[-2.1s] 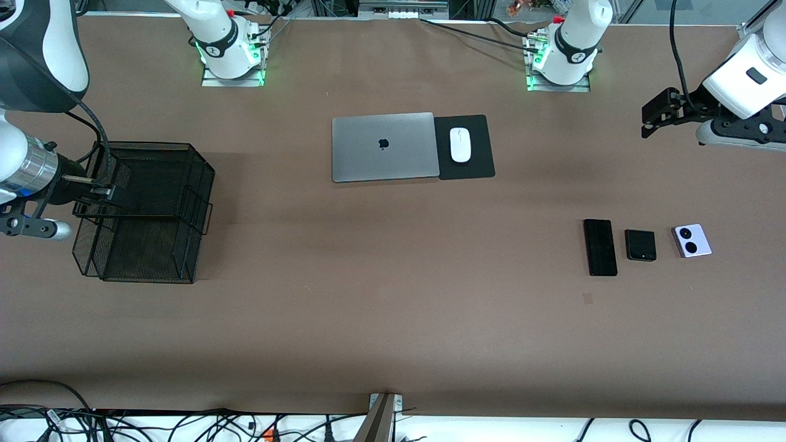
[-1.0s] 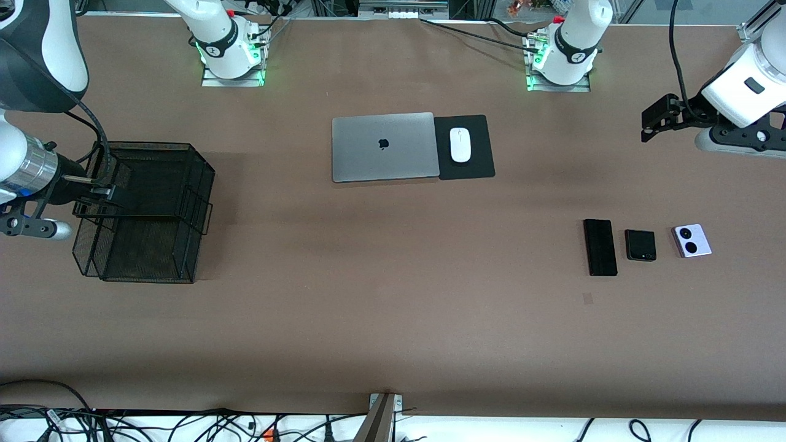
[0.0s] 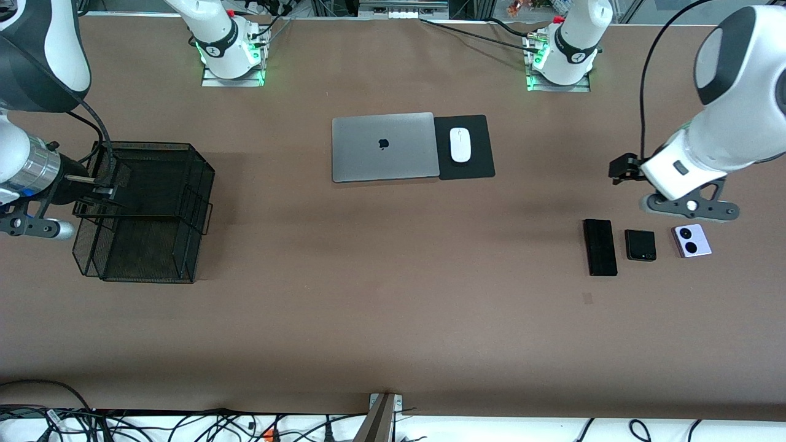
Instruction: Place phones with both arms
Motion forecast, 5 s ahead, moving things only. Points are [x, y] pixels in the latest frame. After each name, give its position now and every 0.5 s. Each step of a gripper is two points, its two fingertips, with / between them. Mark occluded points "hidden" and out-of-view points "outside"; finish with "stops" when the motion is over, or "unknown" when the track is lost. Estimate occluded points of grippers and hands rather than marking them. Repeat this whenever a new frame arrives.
robot's left gripper: [616, 180]/[664, 186] [607, 186]/[654, 192] [615, 206]/[663, 215] [620, 241]/[663, 251] [601, 248]/[638, 256] [605, 250]/[641, 253] [589, 253]/[621, 250] [584, 248]/[615, 246] [581, 242]/[613, 243] stops

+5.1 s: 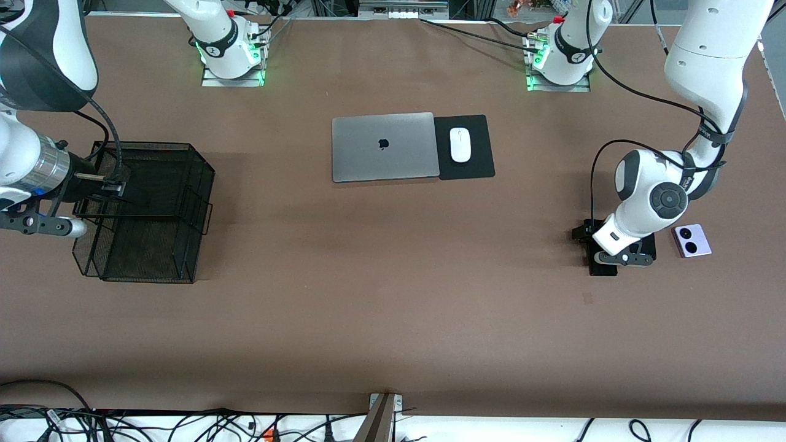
long black smartphone: [599, 247] [600, 247] [604, 250] [602, 256] [593, 262] [539, 259] [483, 256] [430, 253] [401, 246] [382, 242] [372, 239]
robot's left gripper: [579, 240]/[611, 243] [585, 242]/[612, 244] [586, 244]/[613, 246] [594, 250]/[622, 252] [576, 257]/[605, 258] [516, 252]/[545, 250] [458, 253]/[485, 248] [411, 249]/[438, 244] [381, 245]/[407, 241] [361, 234]/[388, 231] [358, 236]/[384, 234]

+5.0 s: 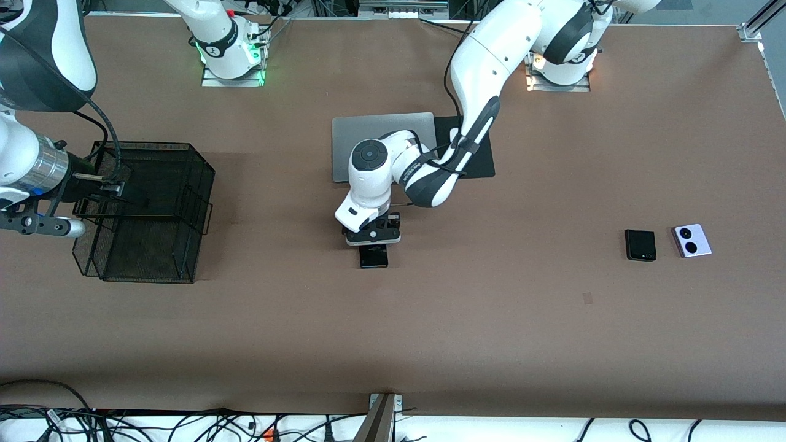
robot's left gripper: [357, 236]/[384, 234] [355, 237]/[386, 235] [362, 241]/[394, 236] [387, 239]/[422, 236] [452, 244]/[490, 245] [519, 248]/[560, 253] [562, 245]/[601, 259] [619, 242]/[659, 261] [649, 246]/[690, 260] [655, 244]/[693, 252] [651, 243]/[688, 248]
robot's right gripper: [101, 199]/[144, 205] [101, 199]/[144, 205] [101, 199]/[144, 205] [101, 199]/[144, 205] [143, 198]/[187, 200] [255, 222]/[296, 218] [329, 245]/[365, 242] [356, 240]/[389, 235] stops

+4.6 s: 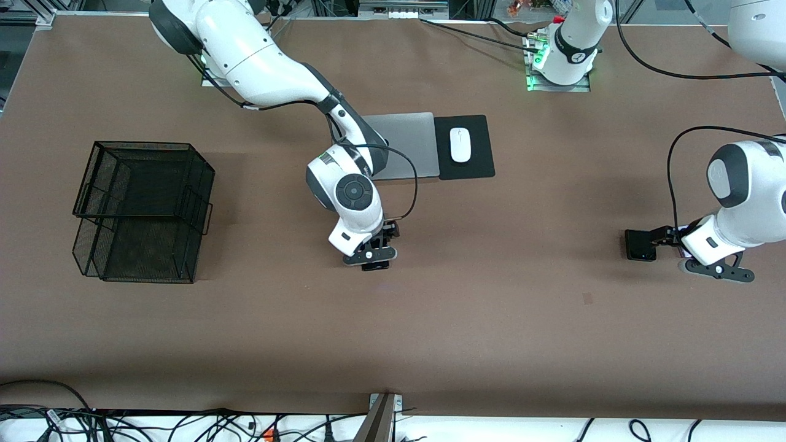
long black smartphone: [373, 242] [373, 242] [373, 242] [373, 242] [373, 243] [333, 255] [229, 251] [136, 217] [110, 191] stops
robot's left gripper: [653, 244]/[691, 251] [650, 243]/[686, 247] [639, 242]/[674, 244] [624, 241]/[657, 245] [624, 240]/[657, 246] [623, 242]/[655, 248] [628, 248]/[661, 252] [626, 250]/[658, 250] stops
robot's right gripper: [355, 243]/[387, 238] [355, 244]/[387, 240] [355, 244]/[387, 240] [356, 244]/[387, 240] [360, 245]/[386, 241] [334, 258]/[361, 258] [199, 250]/[233, 254] [106, 209]/[143, 211] [99, 186]/[131, 189] stops

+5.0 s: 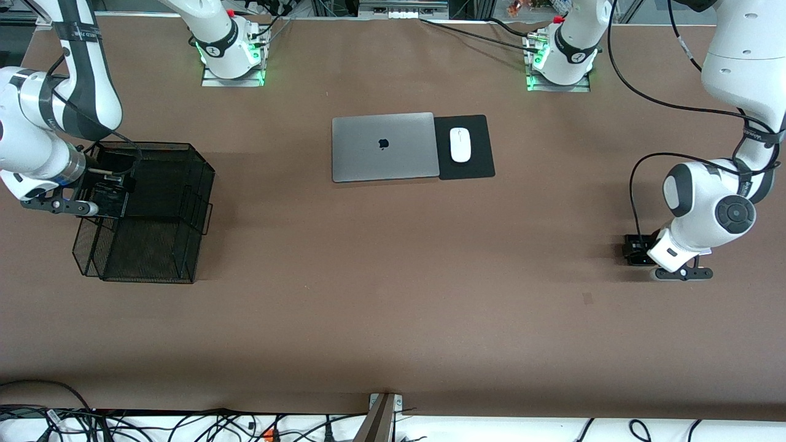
small black folded phone: [640, 250] [652, 253] [618, 255] [585, 256] [550, 255] [504, 243] [458, 231] [417, 223] [390, 225] [371, 228] [372, 235]
robot's left gripper: [627, 255]/[654, 255] [636, 259]/[665, 258] [628, 270]/[658, 270] [591, 273]/[621, 271] [536, 264]/[565, 258] [475, 246]/[502, 237] [428, 238]/[454, 228] [396, 236]/[423, 227] [364, 228]/[391, 225] [357, 232]/[383, 233] [358, 240]/[384, 241]
robot's right gripper: [100, 186]/[131, 190] [98, 185]/[128, 190] [97, 189]/[127, 193] [100, 189]/[129, 194] [104, 189]/[133, 194] [107, 184]/[136, 189] [103, 185]/[137, 191] [84, 196]/[123, 202] [104, 213]/[146, 215] [133, 223]/[174, 223] [132, 223]/[173, 223]

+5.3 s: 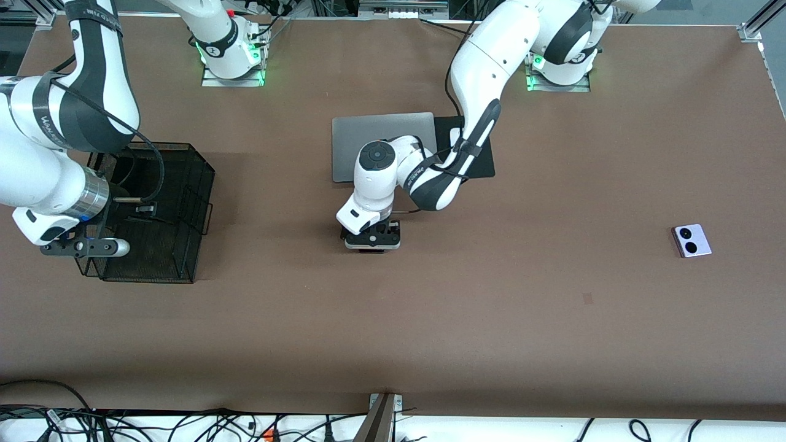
small black folded phone: [372, 238] [372, 238] [372, 238] [372, 238] [372, 238] [372, 238] [372, 238] [372, 238] [372, 238] [365, 240] [340, 247]
robot's left gripper: [352, 242]/[384, 243] [360, 248]/[393, 246] [404, 252]/[440, 251] [471, 246]/[508, 249] [540, 251]/[580, 258] [606, 252]/[647, 263] [660, 258]/[702, 266] [689, 258]/[730, 260] [686, 256]/[725, 256] [694, 255]/[732, 252] [685, 252]/[719, 248]
robot's right gripper: [132, 223]/[173, 223] [145, 223]/[186, 225] [217, 228]/[256, 236] [304, 239]/[338, 250] [348, 238]/[380, 247] [352, 240]/[384, 243] [352, 241]/[384, 240] [356, 237]/[387, 237] [358, 237]/[389, 237] [361, 238]/[387, 238] [325, 248]/[354, 250]

